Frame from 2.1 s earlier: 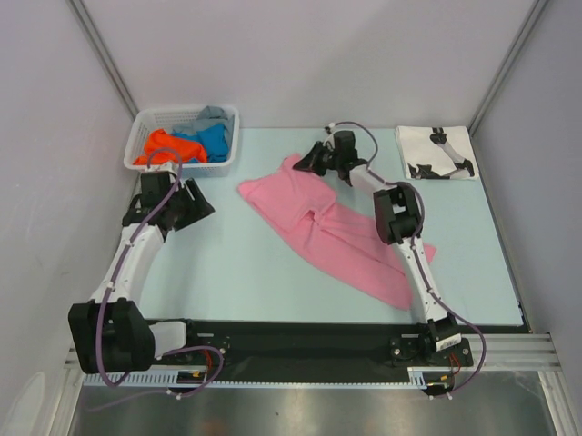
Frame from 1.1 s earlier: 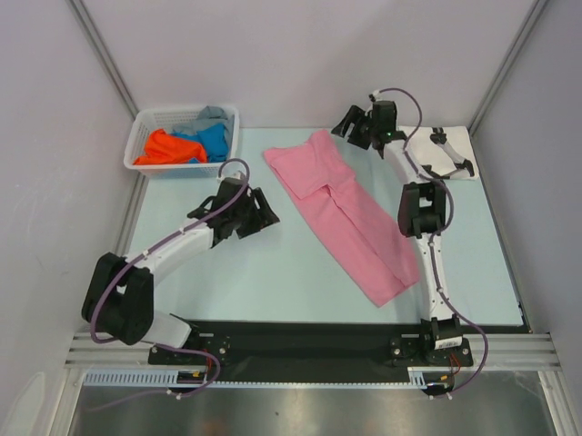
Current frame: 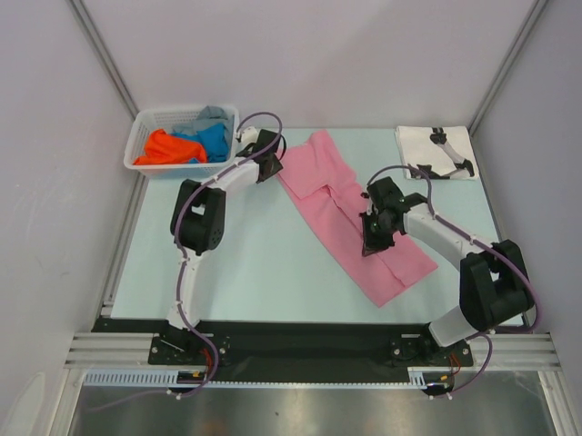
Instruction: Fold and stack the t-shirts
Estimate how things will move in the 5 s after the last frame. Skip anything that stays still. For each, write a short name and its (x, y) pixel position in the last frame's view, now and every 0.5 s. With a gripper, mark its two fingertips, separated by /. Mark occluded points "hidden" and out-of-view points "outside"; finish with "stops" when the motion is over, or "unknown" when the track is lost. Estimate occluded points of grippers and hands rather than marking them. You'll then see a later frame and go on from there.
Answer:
pink t-shirt: (347, 217) (347, 216) (347, 215) (346, 215) (346, 215) (345, 216) (333, 220) (321, 225) (315, 227) stops
robot's left gripper: (263, 175)/(274, 168) (268, 172)/(274, 167) (272, 163)/(272, 163) (264, 173)/(276, 165) (257, 171)/(271, 163) (248, 177)/(263, 169) (235, 182)/(251, 174) (216, 207)/(234, 198) (244, 267)/(259, 261) (257, 303)/(273, 299) (264, 303)/(277, 299)
robot's right gripper: (363, 254)/(363, 254) (365, 267)/(365, 267) (357, 271)/(372, 270) (353, 291)/(363, 289) (358, 294)/(368, 291) (366, 295)/(366, 295) (328, 303)/(328, 303) (271, 299)/(273, 299) (320, 289)/(332, 290) (351, 313)/(362, 318) (344, 313)/(353, 319)

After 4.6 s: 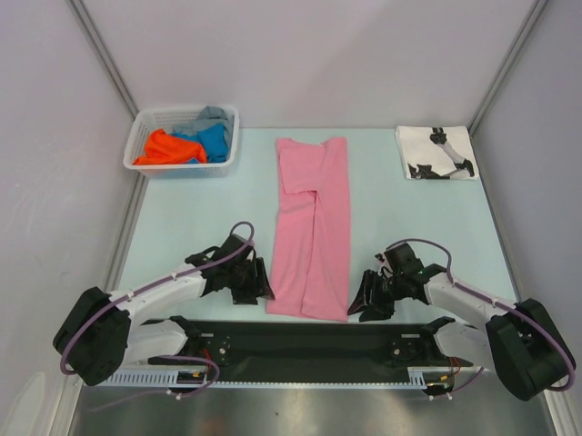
pink t-shirt: (312, 228) (312, 228) (312, 228) (312, 231) (313, 235) (312, 221) (312, 211) (312, 203) (312, 198) stops
robot's left gripper: (258, 302)/(273, 297) (266, 304)/(277, 300) (269, 306)/(277, 303) (276, 312)/(276, 312) (278, 319)/(278, 319) (279, 283)/(279, 283) (285, 233)/(285, 233) (282, 213)/(282, 213) (282, 205)/(282, 205) (282, 200)/(282, 200) (278, 200)/(284, 196)
robot's right gripper: (348, 312)/(359, 318) (342, 314)/(351, 320) (341, 314)/(347, 318) (347, 316)/(347, 316) (353, 319)/(353, 319) (351, 278)/(351, 278) (346, 229)/(346, 229) (346, 208)/(346, 208) (344, 201)/(344, 201) (343, 196)/(343, 196) (343, 193)/(346, 196)

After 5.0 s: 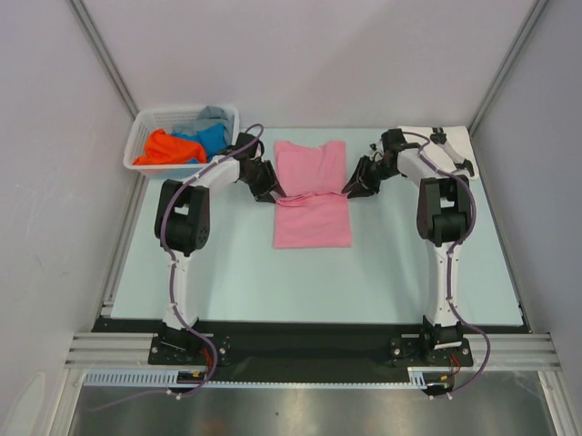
robot's left gripper: (276, 201)/(284, 196) (289, 187)/(291, 186) (297, 237)/(297, 237) (293, 246)/(293, 246) (292, 246)/(292, 246) (299, 217)/(302, 215) (304, 215)/(305, 214) (299, 212)/(301, 211) (296, 208)/(301, 206) (295, 186)/(301, 184) (291, 175)/(292, 175)
robot's right gripper: (344, 193)/(348, 196) (343, 202)/(345, 203) (312, 238)/(312, 238) (319, 248)/(319, 248) (349, 250)/(349, 250) (339, 208)/(339, 209) (327, 205)/(332, 207) (330, 202)/(338, 203) (323, 172)/(336, 174) (339, 186)/(354, 189) (321, 201)/(321, 201)

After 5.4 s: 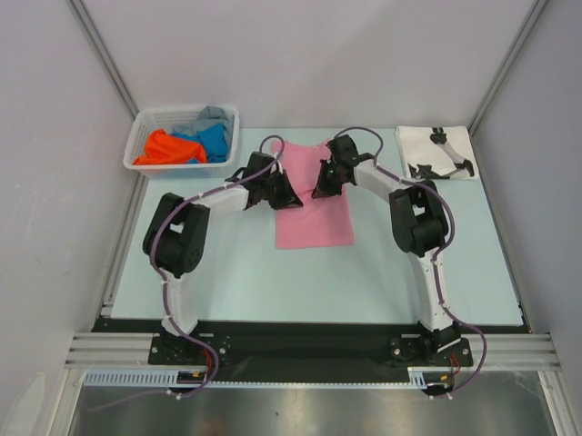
robot's left gripper: (302, 204)/(302, 204) (303, 200)/(303, 200) (300, 191)/(300, 191) (292, 190)/(294, 188) (284, 200)/(286, 199) (287, 237)/(287, 237) (279, 254)/(279, 254) (262, 262)/(272, 255) (269, 250)/(276, 243) (273, 248)/(279, 241) (274, 249)/(279, 242)
robot's right gripper: (314, 196)/(314, 196) (318, 181)/(318, 181) (315, 183)/(316, 185) (337, 181)/(338, 182) (337, 181)/(339, 183) (323, 240)/(324, 241) (355, 247)/(356, 248) (356, 247)/(364, 255) (348, 238)/(354, 246) stops

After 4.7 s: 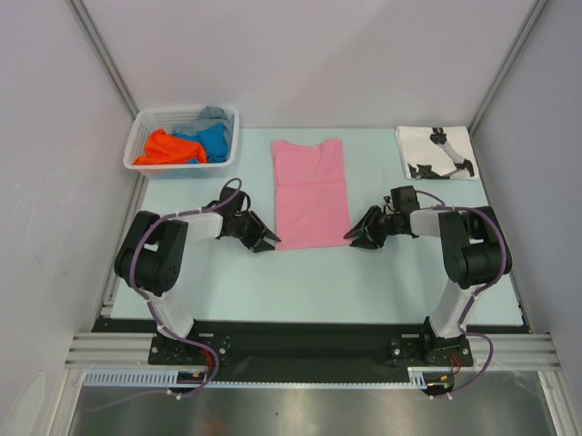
pink t-shirt: (311, 195) (311, 195) (311, 195) (313, 206) (316, 229) (314, 252) (312, 259) (312, 242) (312, 229) (310, 220) (310, 214)
robot's left gripper: (274, 248)/(280, 241) (274, 249)/(280, 242) (279, 247)/(279, 247) (277, 253)/(277, 253) (275, 287)/(275, 287) (272, 310)/(272, 310) (268, 316)/(268, 316) (270, 271)/(270, 271) (273, 227)/(273, 227) (270, 201)/(270, 201) (273, 189)/(273, 189)
robot's right gripper: (346, 237)/(351, 244) (348, 237)/(354, 245) (348, 239)/(352, 244) (352, 249)/(352, 249) (359, 289)/(359, 289) (357, 306)/(357, 306) (359, 314)/(359, 314) (357, 264)/(357, 264) (352, 220)/(352, 220) (345, 193)/(345, 193) (344, 183)/(344, 183)

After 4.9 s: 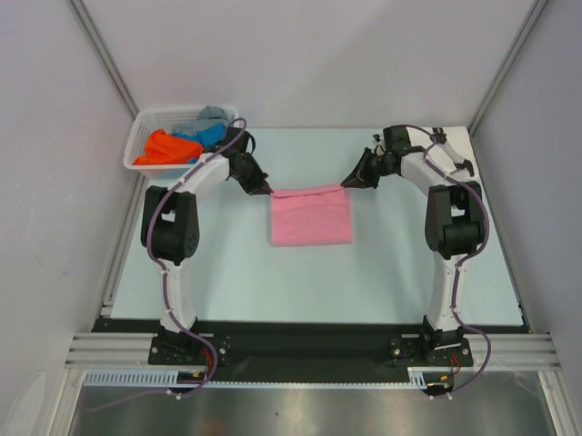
robot's left gripper: (272, 192)/(272, 192) (275, 185)/(275, 185) (278, 181)/(278, 181) (269, 171)/(278, 163) (291, 175)/(291, 175) (295, 213)/(295, 213) (291, 204)/(291, 204) (287, 230)/(287, 230) (299, 218)/(299, 218) (299, 231)/(299, 231) (297, 197)/(297, 197)
robot's right gripper: (344, 185)/(344, 185) (344, 178)/(344, 178) (348, 176)/(348, 176) (349, 167)/(358, 175) (332, 171)/(332, 171) (343, 177)/(343, 177) (329, 167)/(331, 169) (337, 234)/(337, 234) (318, 215)/(318, 215) (353, 235)/(353, 235) (326, 193)/(326, 193)

